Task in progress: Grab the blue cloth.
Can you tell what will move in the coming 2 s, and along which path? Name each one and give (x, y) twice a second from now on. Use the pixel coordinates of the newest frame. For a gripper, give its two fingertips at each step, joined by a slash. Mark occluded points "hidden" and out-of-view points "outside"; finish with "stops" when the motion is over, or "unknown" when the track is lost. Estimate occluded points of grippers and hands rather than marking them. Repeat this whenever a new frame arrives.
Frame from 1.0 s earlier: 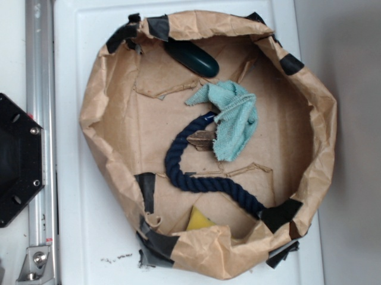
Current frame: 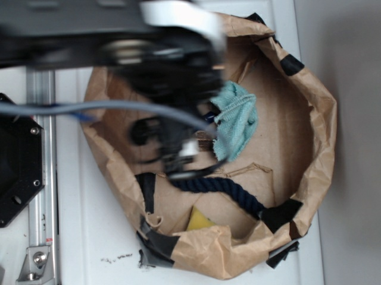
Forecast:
light blue cloth: (230, 118) (230, 118) (230, 118) (211, 118) (199, 119)
black robot gripper: (154, 107)/(201, 107) (188, 110)/(223, 111) (223, 114)/(244, 115) (201, 113)/(219, 114) (188, 113)/(204, 114)

